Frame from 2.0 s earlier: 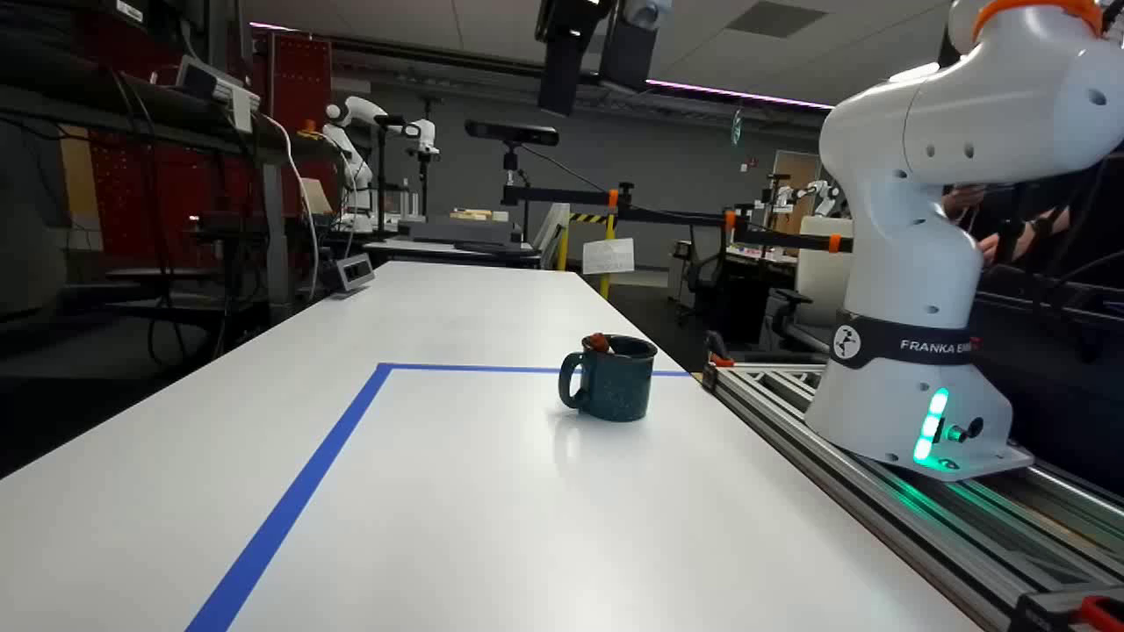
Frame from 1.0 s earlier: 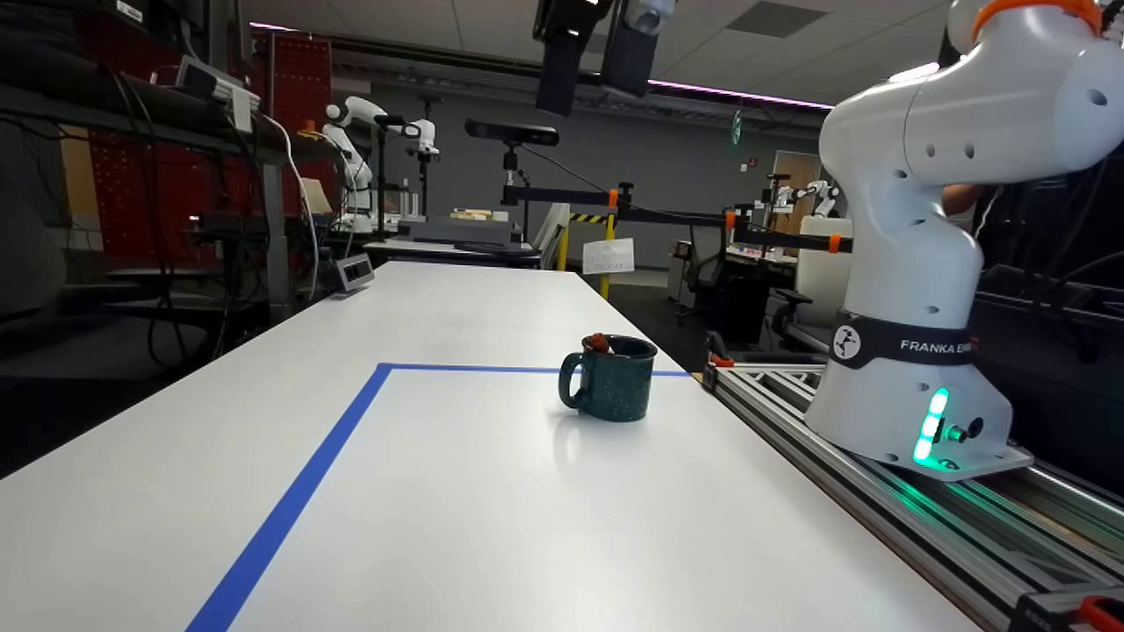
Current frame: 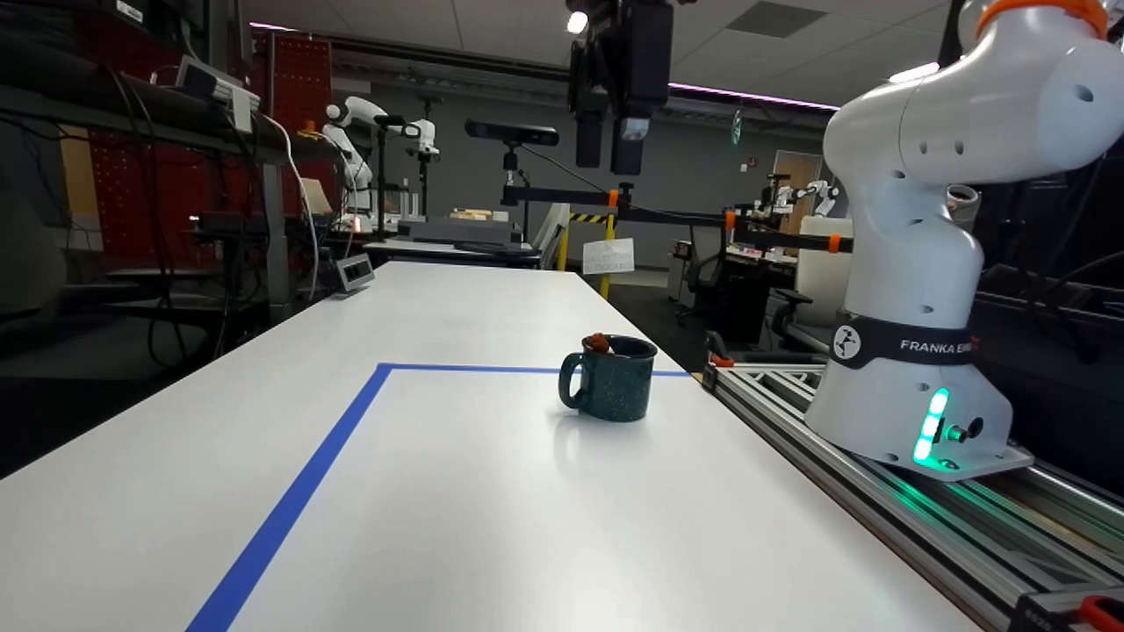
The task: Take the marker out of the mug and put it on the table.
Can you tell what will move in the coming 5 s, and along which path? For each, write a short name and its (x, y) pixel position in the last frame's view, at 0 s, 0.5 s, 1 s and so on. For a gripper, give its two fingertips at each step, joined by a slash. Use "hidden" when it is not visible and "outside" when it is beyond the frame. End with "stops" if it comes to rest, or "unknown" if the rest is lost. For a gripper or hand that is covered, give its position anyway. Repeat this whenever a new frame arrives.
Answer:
gripper: (586, 169)/(621, 178) (555, 192)/(574, 215) (561, 201)/(579, 226) (567, 216)/(579, 239) (557, 239)/(570, 259) (565, 274)/(582, 294) (577, 297)/(597, 318) (590, 313)/(609, 334) (599, 328)/(611, 343) stops

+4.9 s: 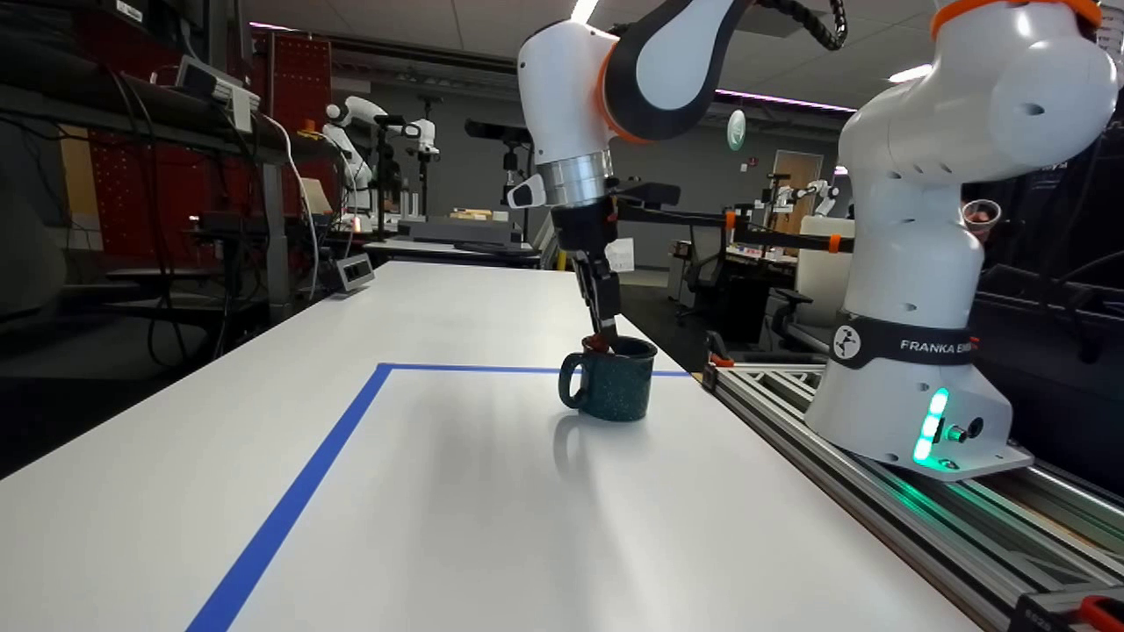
red-capped marker: (613, 370) (613, 370) (613, 370) (613, 370) (612, 366) (615, 349) (623, 308) (563, 259) (520, 281) (491, 317) (464, 355)
gripper: (601, 331)/(609, 341) (601, 331)/(608, 340) (602, 336)/(608, 341) (603, 338)/(610, 344) (603, 338)/(607, 341) (594, 321)/(598, 324) (613, 275)/(618, 276) (561, 221)/(565, 222) (518, 246)/(520, 248) (511, 284)/(512, 287) (505, 304)/(505, 308)

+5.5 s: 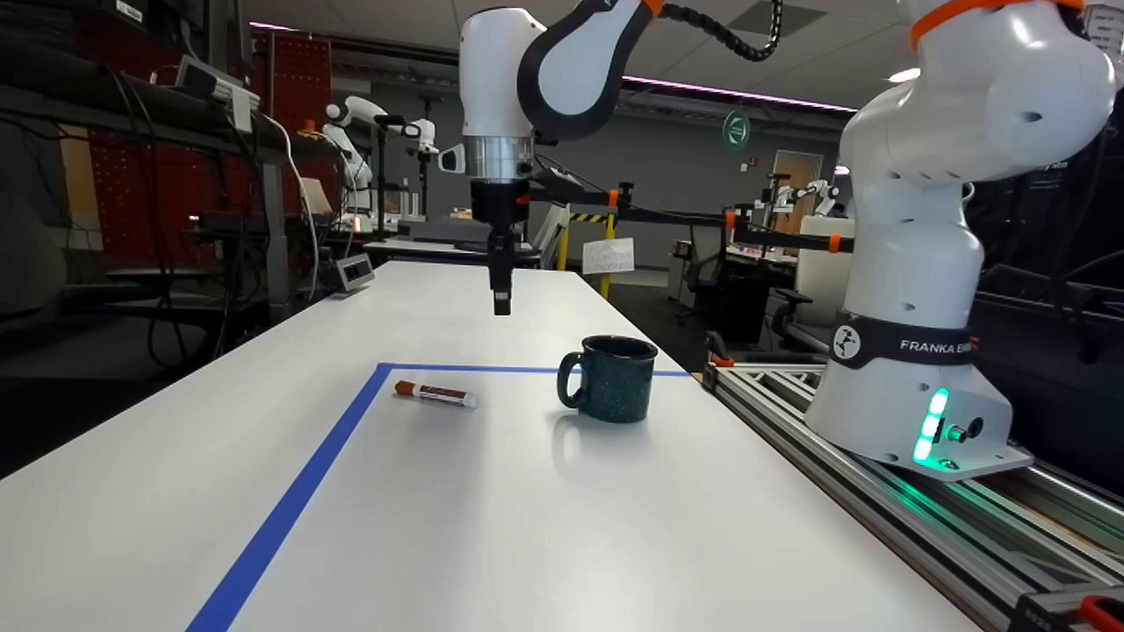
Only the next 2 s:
gripper: (503, 299)/(503, 314) (511, 271)/(511, 292) (562, 252)/(567, 264) (580, 256)/(589, 266) (579, 257)/(588, 266)

